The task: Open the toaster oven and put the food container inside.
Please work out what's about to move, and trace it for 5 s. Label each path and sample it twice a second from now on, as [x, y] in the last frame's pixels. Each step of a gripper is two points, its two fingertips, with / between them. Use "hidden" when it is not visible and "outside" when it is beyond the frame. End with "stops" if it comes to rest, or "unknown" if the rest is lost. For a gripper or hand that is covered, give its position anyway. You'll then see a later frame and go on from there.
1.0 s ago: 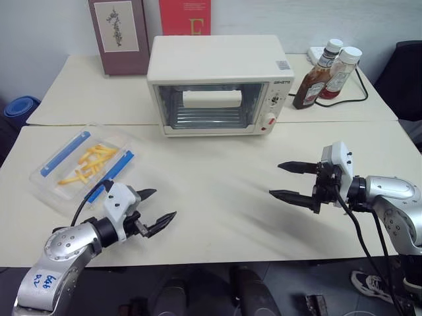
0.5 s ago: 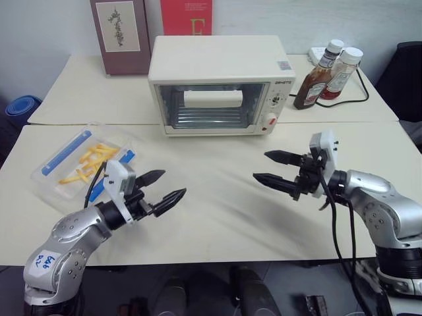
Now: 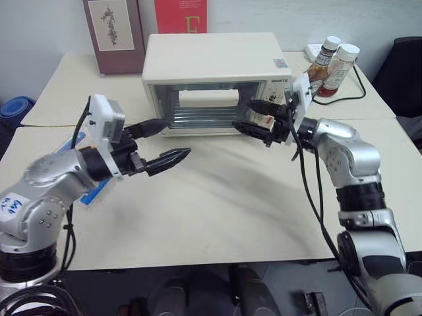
glass toaster oven door: [208, 106] [208, 106] [207, 121] [206, 136] [206, 151] [208, 160] stops
clear plastic container of fries: [84, 166] [84, 166] [84, 166] [84, 166] [84, 166] [84, 166] [84, 166] [84, 166] [84, 166] [95, 150] [135, 126]
left gripper: [169, 122]/[191, 149] [158, 115]/[178, 144] [161, 124]/[176, 144] [166, 136]/[175, 146] [170, 147]/[173, 147] [167, 169]/[171, 169] [57, 138]/[86, 148] [42, 184]/[44, 191] [65, 183]/[63, 180] [67, 170]/[68, 165] [96, 150]/[97, 141]
right gripper: [247, 104]/[232, 124] [229, 101]/[217, 122] [241, 122]/[229, 146] [258, 141]/[248, 169] [274, 160]/[267, 192] [271, 142]/[266, 177] [235, 147]/[239, 179] [221, 149]/[227, 179] [225, 156]/[230, 187] [241, 150]/[244, 183] [260, 141]/[257, 171]

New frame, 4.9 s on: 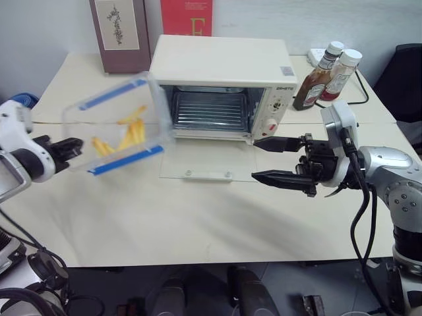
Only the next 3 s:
clear plastic container of fries: [119, 124] [196, 132] [201, 141] [206, 150] [208, 134] [206, 115] [206, 111]
left gripper: [80, 151]/[82, 142] [159, 146]/[156, 138] [166, 167]/[166, 166] [172, 187]/[176, 194] [186, 165]/[188, 167] [179, 133]/[181, 135] [149, 142]/[155, 156]
right gripper: [253, 144]/[251, 174] [289, 130]/[282, 159] [272, 152]/[267, 172] [254, 175]/[252, 184] [231, 159]/[230, 161] [232, 142]/[231, 144] [239, 180]/[239, 182]

